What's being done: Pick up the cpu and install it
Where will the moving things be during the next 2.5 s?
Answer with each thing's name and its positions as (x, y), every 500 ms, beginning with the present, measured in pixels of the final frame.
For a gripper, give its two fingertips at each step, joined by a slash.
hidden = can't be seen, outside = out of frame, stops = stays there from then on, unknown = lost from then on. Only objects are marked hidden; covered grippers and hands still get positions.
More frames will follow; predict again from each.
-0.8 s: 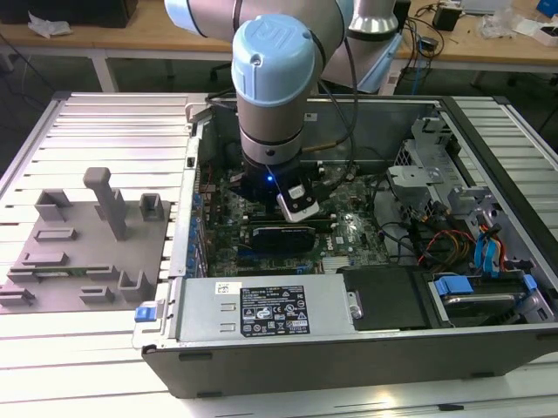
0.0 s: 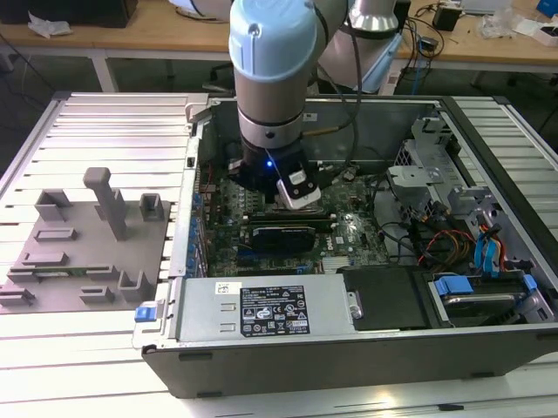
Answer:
gripper: (270, 201)/(270, 201) (273, 192)/(273, 192) (293, 192)/(293, 192) (297, 184)/(297, 184) stops

